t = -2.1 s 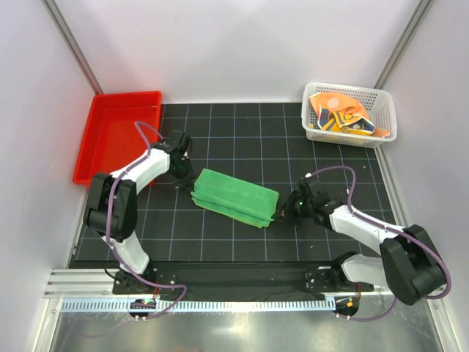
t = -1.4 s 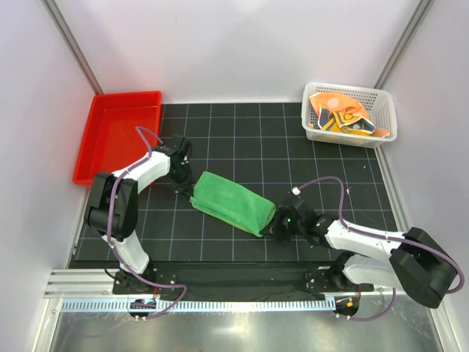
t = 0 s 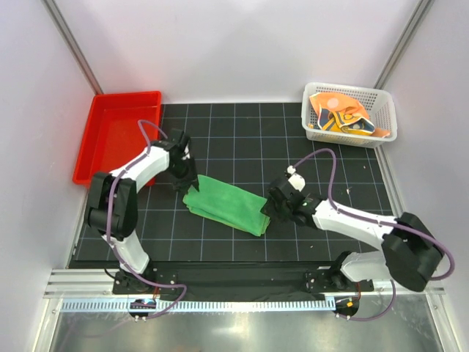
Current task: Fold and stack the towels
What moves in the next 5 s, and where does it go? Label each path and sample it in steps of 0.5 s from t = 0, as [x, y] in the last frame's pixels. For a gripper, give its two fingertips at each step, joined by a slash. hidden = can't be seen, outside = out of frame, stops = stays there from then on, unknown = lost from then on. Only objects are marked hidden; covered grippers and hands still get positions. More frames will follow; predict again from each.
green towel: [228, 205] [232, 208] [228, 208] [233, 206] [238, 203] [239, 202] [239, 202] [239, 202] [239, 202] [241, 204] [243, 208]
robot's left gripper: [188, 193]/[198, 190] [194, 211]/[204, 207] [182, 200]/[195, 195] [183, 196]/[196, 191] [188, 201]/[200, 195] [188, 212]/[200, 206] [191, 211]/[201, 206] [197, 209]/[197, 209] [198, 202]/[198, 202] [201, 215]/[201, 215] [196, 218]/[206, 213]
robot's right gripper: [263, 210]/[269, 213] [281, 199]/[285, 201] [264, 212]/[276, 218] [266, 210]/[269, 211] [275, 199]/[278, 200] [276, 203]/[285, 206] [272, 219]/[281, 224] [277, 218]/[278, 218] [278, 205]/[279, 205] [284, 217]/[285, 217] [284, 217]/[291, 219]

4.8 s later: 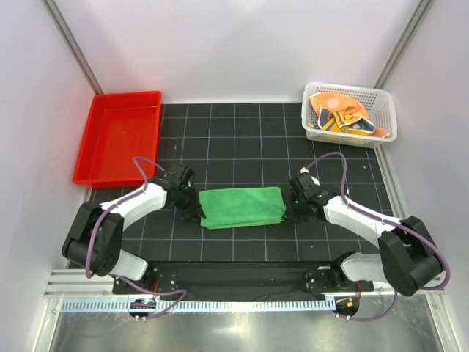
green towel: [243, 208] [243, 208] [243, 208] [244, 206] [245, 205] [245, 205] [245, 205] [245, 205] [245, 205] [242, 205] [235, 202]
robot's left gripper: [200, 219]/[204, 216] [205, 206]/[214, 202] [206, 221]/[215, 217] [207, 221]/[215, 217] [212, 208]/[223, 202] [206, 217]/[217, 212] [201, 205]/[215, 200] [196, 214]/[213, 207] [199, 212]/[213, 205] [204, 211]/[208, 208] [200, 199]/[200, 199]
robot's right gripper: [284, 218]/[286, 218] [277, 197]/[285, 199] [274, 190]/[283, 191] [281, 185]/[281, 185] [283, 182]/[288, 183] [271, 208]/[275, 210] [266, 199]/[270, 201] [257, 199]/[262, 200] [258, 190]/[264, 191] [260, 190]/[266, 191] [264, 191]/[274, 192]

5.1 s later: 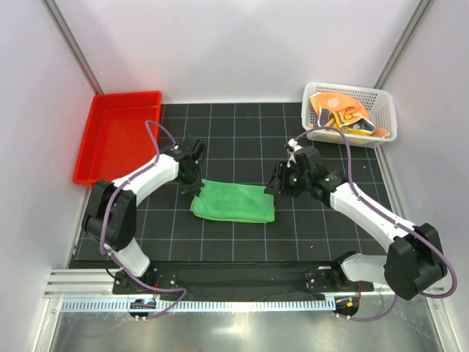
green towel: [233, 202] [197, 180] [164, 164] [148, 154] [138, 155] [125, 157] [121, 158] stops
robot's left gripper: [197, 195]/[197, 195] [169, 159]/[169, 159] [126, 136]/[127, 136] [113, 145]/[113, 145] [107, 152]/[107, 152] [96, 150]/[96, 150] [80, 148]/[96, 146] [125, 125]/[150, 118] [203, 170]/[224, 170] [208, 177]/[228, 177] [208, 178]/[228, 177]
robot's right gripper: [265, 191]/[275, 192] [263, 184]/[285, 187] [266, 183]/[287, 187] [265, 181]/[286, 185] [265, 180]/[286, 184] [265, 180]/[286, 184] [265, 181]/[286, 185] [270, 156]/[293, 161] [330, 108]/[354, 121] [351, 119]/[367, 132] [357, 108]/[357, 108]

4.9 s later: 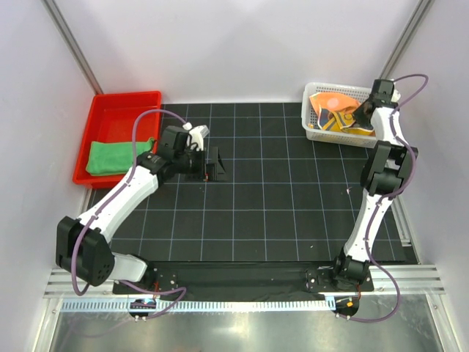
yellow and blue HELLO towel: [344, 122] [360, 99] [284, 194] [279, 199] [278, 199] [277, 199] [271, 201] [260, 204] [253, 213] [257, 211] [257, 211]
robot's left gripper: [209, 178]/[229, 178] [200, 170]/[218, 163] [179, 172]/[200, 165] [192, 195]/[211, 188] [231, 146]/[247, 143] [232, 157]/[247, 154] [222, 152]/[237, 149] [227, 151]/[240, 149] [226, 153]/[236, 150] [227, 171]/[238, 171] [226, 184]/[237, 184]
robot's right gripper: [355, 119]/[355, 119] [357, 59]/[357, 59] [252, 215]/[256, 216] [273, 160]/[286, 163] [330, 177]/[342, 185] [330, 177]/[338, 182] [299, 183]/[299, 183] [266, 175]/[266, 175] [277, 172]/[277, 172] [292, 178]/[292, 178] [292, 177]/[292, 177]

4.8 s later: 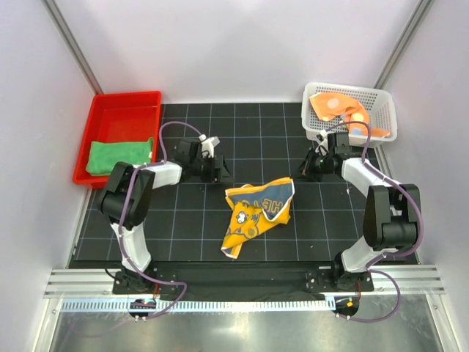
yellow and blue HELLO towel: [257, 211] [257, 211] [256, 207] [241, 134] [258, 181] [253, 208] [236, 179] [232, 171] [231, 178] [231, 183] [231, 184]
robot's left gripper: [224, 181]/[235, 181] [228, 192]/[236, 193] [231, 190]/[231, 190] [205, 94]/[205, 94] [197, 153]/[197, 153] [208, 121]/[208, 121] [206, 109]/[206, 109] [204, 119]/[204, 119] [198, 145]/[198, 145] [195, 167]/[195, 167] [197, 176]/[197, 176]
robot's right gripper: [292, 177]/[292, 177] [292, 177]/[292, 177] [293, 177]/[293, 177] [305, 96]/[305, 96] [326, 150]/[326, 150] [313, 114]/[313, 113] [273, 117]/[273, 117] [269, 118]/[270, 118] [268, 144]/[268, 144] [267, 169]/[267, 169] [267, 188]/[267, 188]

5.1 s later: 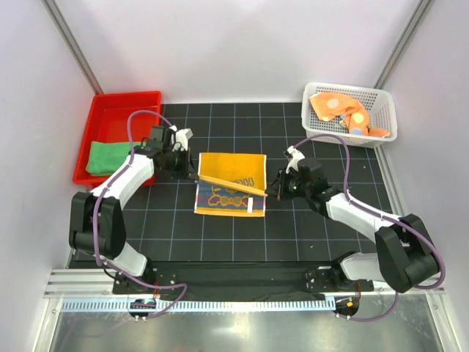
robot's left gripper: [197, 178]/[197, 178] [194, 187]/[195, 187] [186, 195]/[192, 194] [188, 209]/[198, 205] [196, 209]/[200, 206] [195, 214]/[200, 211] [194, 209]/[201, 205] [195, 212]/[202, 208] [199, 211]/[202, 210] [202, 207]/[202, 207] [202, 200]/[202, 200]
robot's right gripper: [267, 191]/[267, 191] [266, 194]/[266, 194] [265, 206]/[266, 206] [266, 214]/[273, 215] [266, 212]/[270, 214] [265, 210]/[269, 212] [265, 210]/[269, 212] [266, 210]/[270, 213] [266, 210]/[270, 212] [269, 211]/[269, 212] [268, 207]/[268, 207]

